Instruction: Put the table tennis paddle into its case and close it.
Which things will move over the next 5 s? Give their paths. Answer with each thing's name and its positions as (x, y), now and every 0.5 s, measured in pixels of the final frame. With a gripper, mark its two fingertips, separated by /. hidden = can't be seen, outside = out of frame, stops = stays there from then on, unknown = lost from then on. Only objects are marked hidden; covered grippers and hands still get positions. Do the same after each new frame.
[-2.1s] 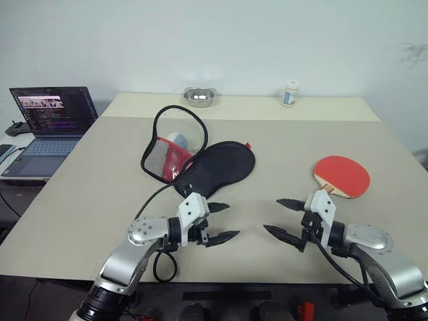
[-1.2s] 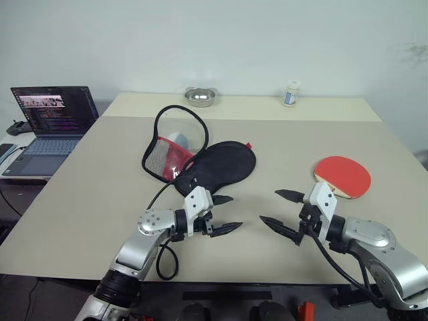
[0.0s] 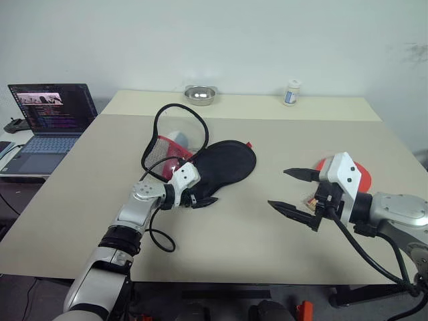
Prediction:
red and black paddle case: (197, 159) (199, 159) (221, 164) (240, 163) (236, 164) (238, 162) (236, 162) (233, 161) (235, 166) (238, 173) (239, 173)
blue and white plush zipper charm: (177, 142) (178, 141) (194, 145) (210, 144) (206, 144) (208, 144) (206, 144) (203, 144) stops
left gripper: (209, 181)/(219, 199) (205, 191)/(209, 194) (235, 194)/(239, 196) (267, 191)/(269, 193) (234, 183)/(245, 199) (207, 167)/(215, 192) (205, 162)/(212, 191) (206, 163)/(212, 192) (209, 165)/(214, 195) (213, 167)/(217, 197) (217, 169)/(221, 198)
right gripper: (283, 171)/(267, 201) (285, 174)/(269, 203) (291, 173)/(274, 202) (292, 175)/(276, 205) (292, 170)/(274, 194) (276, 183)/(257, 197) (260, 179)/(249, 197) (257, 182)/(250, 198) (267, 191)/(265, 202) (282, 194)/(281, 200) (307, 173)/(297, 183)

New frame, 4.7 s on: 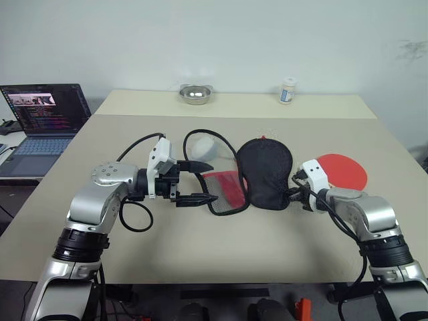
red table tennis paddle: (337, 178) (337, 178) (332, 175) (327, 172) (333, 176) (346, 185) (339, 182) (337, 181) (312, 157) (271, 151) (268, 158)
left gripper: (214, 168)/(219, 197) (219, 170)/(223, 199) (225, 168)/(228, 197) (230, 166)/(232, 196) (233, 166)/(234, 196) (235, 167)/(236, 197) (236, 167)/(237, 198) (238, 167)/(238, 198) (234, 166)/(236, 196) (230, 165)/(234, 195) (227, 166)/(233, 195)
right gripper: (286, 191)/(286, 197) (326, 158)/(306, 171) (318, 168)/(307, 180) (311, 178)/(308, 189) (332, 193)/(329, 199) (354, 203)/(349, 210) (350, 196)/(337, 205) (345, 197)/(338, 201) (319, 176)/(313, 179) (279, 171)/(274, 174) (273, 176)/(269, 179)

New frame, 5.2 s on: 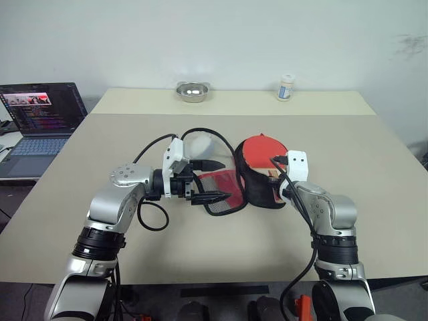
red and black paddle case: (235, 173) (235, 173) (235, 173) (235, 173) (235, 173) (236, 173) (233, 171) (233, 170) (233, 170) (235, 170) (243, 169)
left gripper: (226, 166)/(232, 195) (226, 166)/(232, 195) (225, 166)/(231, 195) (201, 167)/(211, 190) (202, 166)/(211, 189) (207, 167)/(215, 192) (208, 164)/(216, 190) (209, 164)/(218, 190) (210, 164)/(218, 190) (210, 163)/(218, 189) (214, 160)/(224, 184)
right gripper: (271, 179)/(266, 181) (270, 180)/(264, 183) (267, 182)/(259, 187) (300, 164)/(277, 176) (281, 171)/(263, 184) (276, 177)/(261, 185) (271, 178)/(263, 183) (271, 178)/(263, 182) (275, 173)/(263, 180) (288, 159)/(269, 171) (308, 163)/(287, 178)

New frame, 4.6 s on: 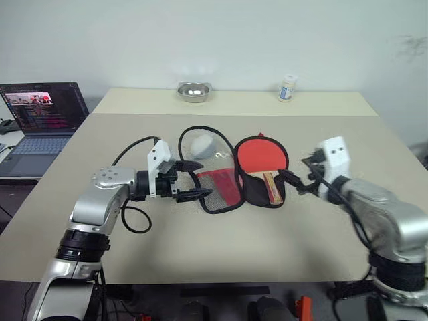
red table tennis paddle: (263, 163) (266, 164) (269, 165) (271, 165) (268, 164) (266, 164) (267, 165) (263, 165) (254, 165) (251, 172) (251, 189)
red and black paddle case: (235, 170) (245, 169) (255, 168) (263, 168) (264, 170) (266, 171) (267, 171) (263, 170) (253, 170) (251, 177) (251, 195)
blue and white plush zipper charm: (203, 146) (206, 146) (210, 146) (213, 146) (209, 146) (209, 146) (209, 146) (207, 147) (198, 149) (196, 152) (200, 159)
left gripper: (204, 166)/(213, 191) (217, 159)/(226, 182) (230, 152)/(240, 174) (239, 147)/(249, 168) (232, 152)/(241, 174) (222, 153)/(230, 177) (214, 150)/(222, 176) (212, 149)/(220, 175) (211, 152)/(219, 179) (206, 162)/(212, 190) (203, 179)/(206, 208)
right gripper: (301, 160)/(278, 170) (310, 163)/(290, 180) (319, 167)/(302, 190) (325, 168)/(311, 195) (322, 160)/(303, 175) (311, 163)/(291, 171) (301, 171)/(282, 177) (293, 174)/(274, 182) (276, 173)/(263, 179) (268, 184)/(262, 188) (269, 207)/(264, 211)

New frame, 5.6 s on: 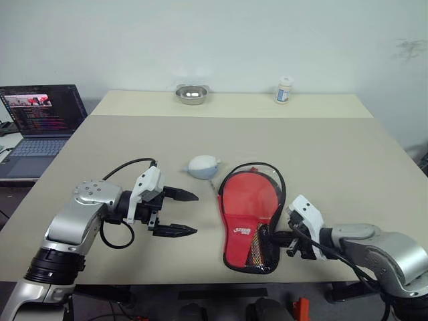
red table tennis paddle: (251, 209) (260, 214) (261, 214) (261, 214) (261, 214) (261, 214) (261, 214) (261, 214) (262, 214) stops
red and black paddle case: (251, 216) (261, 221) (262, 222) (262, 224) (262, 224) (262, 224) (262, 224) (262, 224) (263, 224) stops
blue and white plush zipper charm: (203, 167) (207, 173) (207, 175) (207, 175) (207, 175) (207, 175) (208, 175) (218, 163) (232, 155) (259, 157) (288, 163)
left gripper: (199, 199)/(198, 231) (200, 201)/(198, 233) (201, 197)/(200, 229) (201, 192)/(202, 222) (197, 175)/(203, 201) (199, 164)/(209, 184) (206, 173)/(213, 184) (217, 166)/(221, 171) (233, 157)/(234, 163) (260, 158)/(260, 164) (288, 163)/(286, 169)
right gripper: (271, 235)/(267, 238) (285, 239)/(281, 243) (281, 218)/(274, 228) (272, 190)/(261, 209) (254, 193)/(241, 214) (247, 195)/(232, 215) (247, 193)/(231, 213) (249, 193)/(234, 212) (251, 196)/(236, 215) (252, 204)/(236, 223) (252, 209)/(236, 228)

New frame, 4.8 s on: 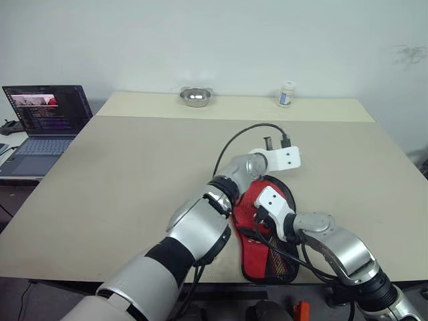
red table tennis paddle: (265, 217) (263, 217) (262, 215) (262, 215) (264, 216) (265, 215) (265, 214) (267, 215) (271, 216) (276, 218) (278, 220)
red and black paddle case: (265, 227) (264, 227) (263, 225) (262, 225) (265, 226) (266, 226) (267, 225) (268, 225) (272, 227) (277, 229) (279, 232)
blue and white plush zipper charm: (281, 159) (299, 168) (302, 176) (299, 170) (303, 169) (304, 169) (305, 169) (313, 173) (332, 182) (336, 249) (348, 303)
left gripper: (282, 160)/(281, 166) (297, 167)/(295, 173) (301, 160)/(298, 186) (268, 138)/(279, 153) (251, 138)/(270, 150) (257, 155)/(272, 173) (263, 173)/(273, 197) (267, 181)/(275, 207) (270, 183)/(278, 208) (275, 185)/(284, 211) (278, 187)/(287, 213)
right gripper: (253, 209)/(237, 228) (251, 209)/(235, 229) (249, 209)/(234, 229) (255, 203)/(239, 223) (267, 190)/(252, 209) (280, 179)/(268, 192) (292, 168)/(284, 175) (304, 167)/(300, 170) (325, 174)/(322, 179) (332, 239)/(324, 246) (343, 296)/(336, 307)

